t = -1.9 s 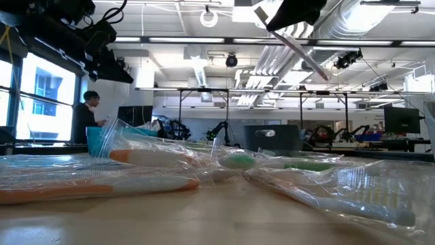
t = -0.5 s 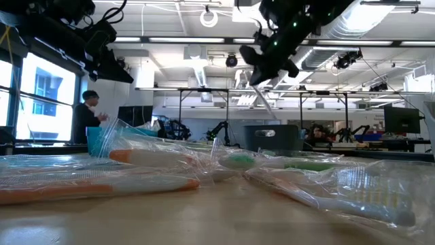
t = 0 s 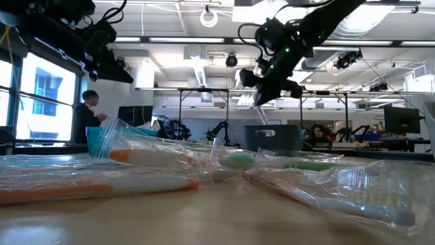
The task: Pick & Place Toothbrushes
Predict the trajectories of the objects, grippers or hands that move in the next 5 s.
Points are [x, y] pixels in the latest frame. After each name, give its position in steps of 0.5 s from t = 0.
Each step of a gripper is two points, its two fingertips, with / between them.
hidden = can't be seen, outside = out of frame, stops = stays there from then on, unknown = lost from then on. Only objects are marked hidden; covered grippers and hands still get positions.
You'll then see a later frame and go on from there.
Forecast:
wrapped orange and white toothbrush: [263, 117] [265, 127] hidden hidden hidden hidden hidden hidden hidden hidden hidden
robot's right gripper: [257, 104]/[257, 104] [263, 117]/[263, 117] [262, 117]/[266, 118] [252, 114]/[259, 117] [218, 86]/[223, 93] [206, 74]/[209, 80] [222, 90]/[226, 94] [279, 107]/[281, 109] [313, 120]/[312, 118] [324, 129]/[323, 127] [314, 139]/[314, 139]

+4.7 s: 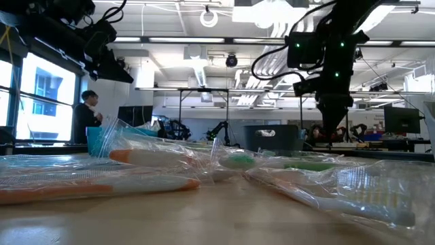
robot's right gripper: [327, 138]/[327, 136] [313, 142]/[313, 142] [311, 148]/[311, 148] [312, 155]/[312, 155] [316, 160]/[316, 160] [300, 136]/[300, 136] [293, 124]/[294, 125] [296, 127]/[300, 131] [304, 145]/[307, 145] [311, 155]/[315, 155] [317, 164]/[321, 163]

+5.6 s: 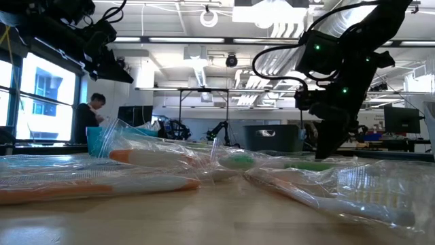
wrapped green and white toothbrush: [303, 159] [294, 144] [275, 99] [258, 79] [241, 59] [234, 65] stops
robot's left gripper: [132, 80]/[132, 80] [132, 80]/[132, 80] [132, 80]/[132, 80] [134, 77]/[134, 77] [136, 83]/[136, 83] [145, 93]/[145, 93] [175, 68]/[175, 68] [190, 55]/[190, 55] [190, 55]/[191, 51] [200, 55]/[200, 49] [225, 57]/[226, 50]
robot's right gripper: [317, 164]/[318, 164] [307, 151]/[308, 151] [295, 99]/[295, 100] [285, 87]/[285, 88] [250, 73]/[250, 73] [243, 89]/[243, 89] [241, 80]/[241, 81] stops

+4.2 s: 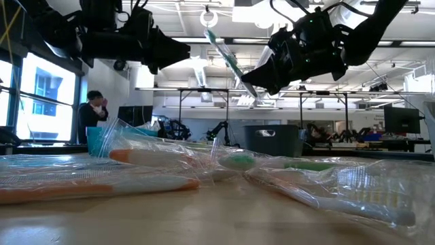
wrapped green and white toothbrush: [231, 65] [231, 65] [231, 65] [231, 65] [231, 64] [228, 64] [198, 66] [158, 73] [128, 95] [122, 112] [125, 126]
robot's left gripper: [190, 56]/[191, 49] [211, 56]/[213, 50] [227, 57]/[228, 50] [227, 55]/[228, 52] [227, 54]/[228, 53] [227, 57]/[227, 56] [199, 57]/[199, 56] [156, 65]/[157, 65] [125, 87]/[126, 87] [124, 101]/[125, 101] [127, 115]/[130, 114]
robot's right gripper: [241, 80]/[241, 80] [241, 79]/[241, 79] [241, 79]/[241, 79] [241, 79]/[241, 79] [241, 79]/[241, 79] [241, 74]/[239, 81] [261, 73]/[258, 81] [259, 79]/[259, 84] stops

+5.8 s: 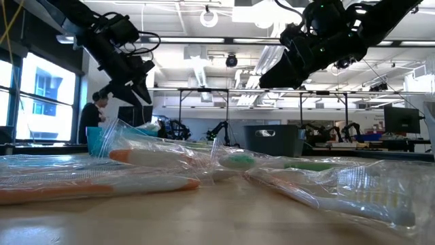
robot's left gripper: [141, 106]/[150, 103] [149, 94]/[153, 92] [153, 85]/[153, 85] [158, 83]/[158, 83] [158, 73]/[158, 73] [149, 70]/[149, 70] [129, 69]/[129, 69] [126, 43]/[126, 43] stops
robot's right gripper: [259, 82]/[260, 86] [259, 82]/[260, 87] [259, 82]/[260, 87] [259, 82]/[260, 87] [259, 82]/[260, 87] [260, 84]/[261, 88] [259, 83]/[261, 89] [258, 80]/[260, 87] [256, 77]/[262, 81] [270, 85]/[278, 92] [277, 111]/[286, 120]

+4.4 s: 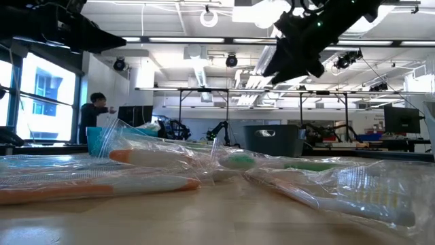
wrapped orange and white toothbrush: [313, 165] [313, 165] [313, 165] [313, 165] [313, 165] [313, 165] [311, 158] [303, 122] [297, 77] [284, 55] [274, 68]
robot's right gripper: [264, 77]/[272, 83] [275, 103]/[284, 112] [280, 142]/[291, 148] [276, 148]/[287, 151] [278, 164]/[288, 165] [282, 165]/[287, 166] [284, 164]/[284, 165] [277, 123]/[277, 124] [278, 71]/[279, 71] [271, 47]/[272, 47] [265, 59]/[266, 59]

